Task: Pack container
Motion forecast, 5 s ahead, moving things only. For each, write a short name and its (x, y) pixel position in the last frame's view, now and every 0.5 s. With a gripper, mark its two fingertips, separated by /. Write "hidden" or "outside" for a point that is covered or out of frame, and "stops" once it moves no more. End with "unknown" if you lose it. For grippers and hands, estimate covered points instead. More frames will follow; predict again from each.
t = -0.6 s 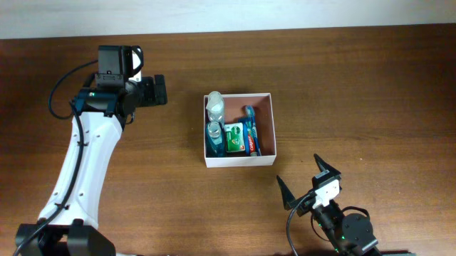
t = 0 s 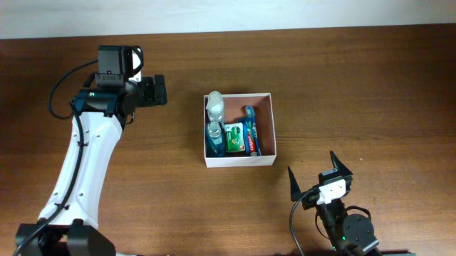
robot's left gripper: (124, 91)/(161, 87) (124, 91)/(161, 87) (123, 91)/(161, 88) (114, 137)/(157, 137) (124, 188)/(162, 188) (123, 163)/(161, 162) stops
robot's right gripper: (290, 167)/(326, 154) (290, 166)/(325, 155) (290, 166)/(325, 155) (291, 166)/(326, 155) (291, 166)/(326, 155) (291, 166)/(326, 155) (291, 166)/(326, 155) (291, 166)/(326, 155) (307, 158)/(344, 154) (321, 154)/(359, 155) (321, 154)/(359, 155)

